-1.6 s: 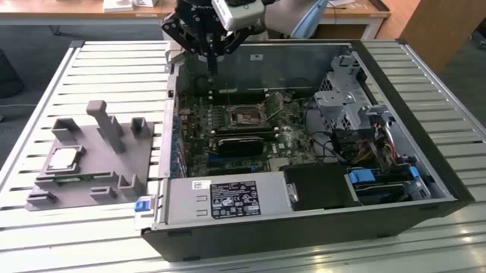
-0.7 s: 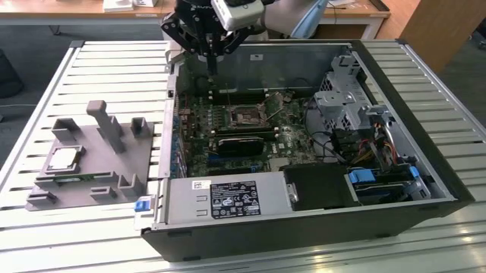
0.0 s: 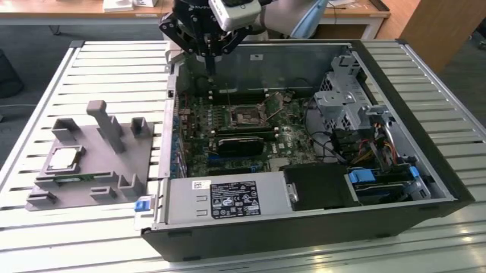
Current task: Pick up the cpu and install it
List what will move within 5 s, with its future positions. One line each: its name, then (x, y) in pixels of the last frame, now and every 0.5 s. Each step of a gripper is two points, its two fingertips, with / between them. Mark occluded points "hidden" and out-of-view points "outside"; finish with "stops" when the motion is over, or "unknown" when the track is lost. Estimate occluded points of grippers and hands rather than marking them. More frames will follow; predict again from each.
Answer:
gripper: (212, 78)/(212, 78) (211, 78)/(210, 78) (210, 78)/(210, 78) (208, 78)/(208, 78) (207, 79)/(206, 79) (205, 79)/(205, 79) (204, 79)/(204, 79) (203, 79)/(203, 79) (202, 79)/(201, 79) stops

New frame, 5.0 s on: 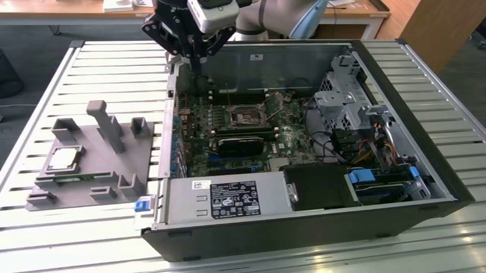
gripper: (198, 79)/(198, 79) (197, 80)/(197, 80) (196, 80)/(195, 80) (194, 80)/(194, 80) (193, 80)/(193, 80) (191, 80)/(191, 80) (190, 80)/(190, 80) (189, 81)/(188, 81) (187, 81)/(187, 81) stops

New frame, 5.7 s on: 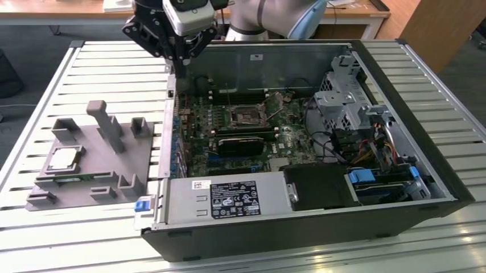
gripper: (183, 81)/(182, 81) (181, 81)/(181, 81) (180, 82)/(180, 82) (178, 82)/(178, 82) (177, 82)/(176, 82) (175, 82)/(175, 82) (174, 82)/(173, 82) (172, 82)/(172, 82) (170, 83)/(170, 83) (167, 83)/(167, 83) (164, 83)/(164, 83)

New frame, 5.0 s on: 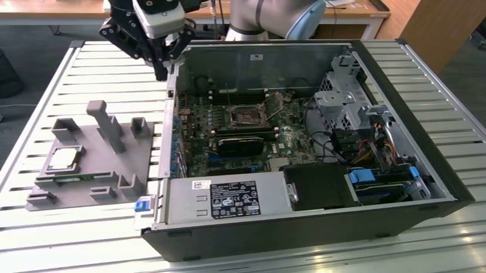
gripper: (164, 83)/(164, 83) (162, 83)/(161, 83) (159, 84)/(159, 84) (157, 84)/(157, 84) (155, 84)/(155, 84) (153, 85)/(152, 85) (150, 85)/(150, 85) (148, 85)/(147, 85) (145, 85)/(145, 85) (142, 86)/(142, 86) (139, 86)/(139, 86)

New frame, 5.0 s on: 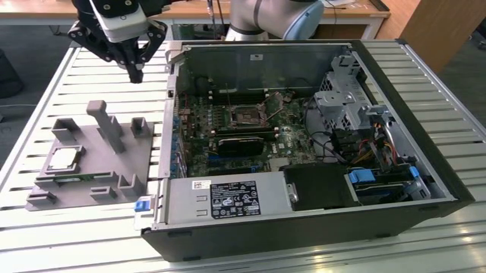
gripper: (139, 86)/(139, 86) (137, 86)/(136, 86) (134, 86)/(133, 86) (131, 87)/(131, 87) (128, 87)/(128, 87) (126, 87)/(125, 87) (123, 87)/(122, 87) (120, 88)/(119, 88) (117, 88)/(116, 88) (114, 88)/(113, 88) (109, 89)/(109, 89)

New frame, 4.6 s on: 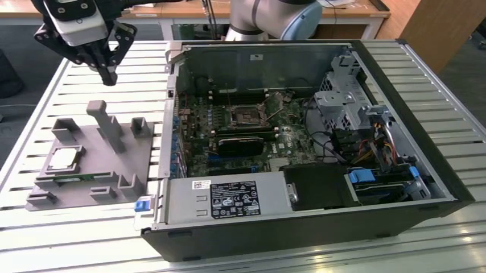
gripper: (113, 88)/(113, 88) (108, 89)/(108, 89) (100, 89)/(99, 89) (85, 90)/(84, 90) (71, 92)/(70, 92) (57, 93)/(56, 93) (48, 96)/(47, 96) (35, 99)/(34, 99) (19, 100)/(18, 100) (8, 100)/(8, 100) (3, 101)/(3, 101)

